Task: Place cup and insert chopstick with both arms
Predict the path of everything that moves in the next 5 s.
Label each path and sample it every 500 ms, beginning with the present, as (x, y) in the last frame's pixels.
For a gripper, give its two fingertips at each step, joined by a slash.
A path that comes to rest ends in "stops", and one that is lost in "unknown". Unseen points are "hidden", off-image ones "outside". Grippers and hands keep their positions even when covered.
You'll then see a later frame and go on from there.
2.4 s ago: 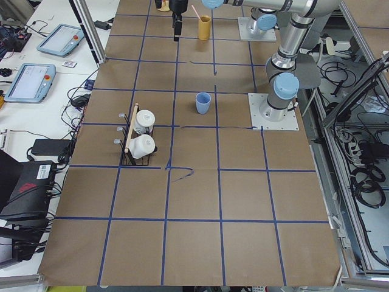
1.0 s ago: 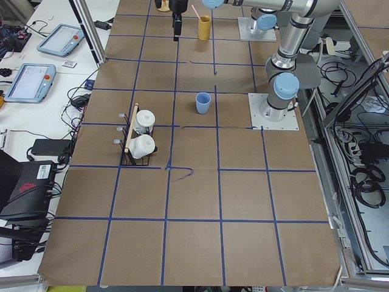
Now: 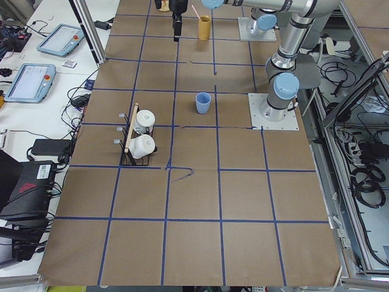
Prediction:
robot's left gripper: (176, 42)/(175, 30) (177, 42)/(175, 30) (177, 42)/(175, 30) (177, 43)/(175, 31) (179, 44)/(178, 32) (179, 44)/(179, 32) (180, 44)/(179, 32) (184, 53)/(184, 41) (196, 78)/(196, 66) (205, 97)/(205, 86) (206, 99)/(206, 93)

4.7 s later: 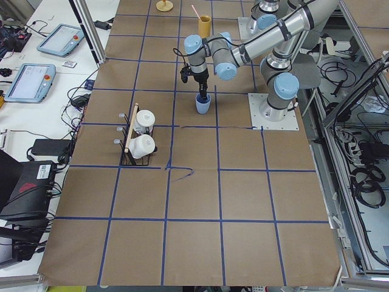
light blue cup: (203, 103) (201, 102) (193, 91) (185, 77) (181, 68) (177, 58) (175, 54) stops
robot's left gripper: (206, 100)/(206, 88) (205, 97)/(205, 95) (193, 86)/(193, 86) (182, 63)/(182, 63) (176, 49)/(176, 49) (176, 47)/(176, 46) (174, 47)/(172, 42) (169, 43)/(166, 32) (183, 42)/(181, 30) (193, 48)/(193, 36) (191, 49)/(192, 37)
robot's right gripper: outside outside outside outside outside outside outside outside outside (188, 9)/(190, 0) (191, 12)/(192, 5)

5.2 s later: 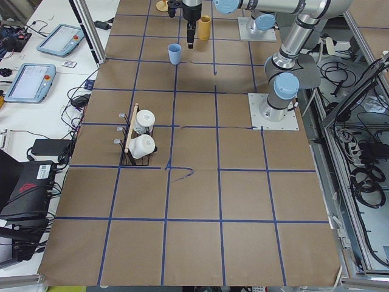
pink chopstick: (200, 19) (200, 19) (200, 19) (200, 19) (200, 19) (200, 19) (187, 23) (175, 28) (173, 32) (172, 37) (171, 42)
robot's right gripper: (192, 13)/(193, 6) (195, 13)/(195, 9) (196, 11)/(196, 10) (196, 11)/(196, 10) (194, 5)/(194, 4) outside outside (173, 11)/(173, 11) (171, 22)/(171, 22) (171, 29)/(171, 29) (172, 32)/(173, 31)

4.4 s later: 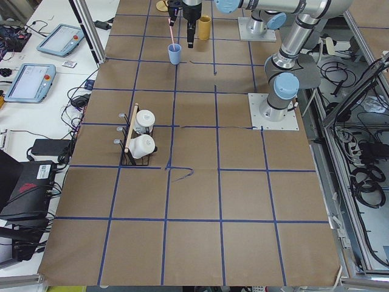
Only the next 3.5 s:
pink chopstick: (172, 36) (171, 41) (170, 45) stops
robot's right gripper: (171, 28)/(171, 27) (172, 32)/(172, 31) (172, 32)/(172, 28) (170, 13)/(171, 8) outside outside stops

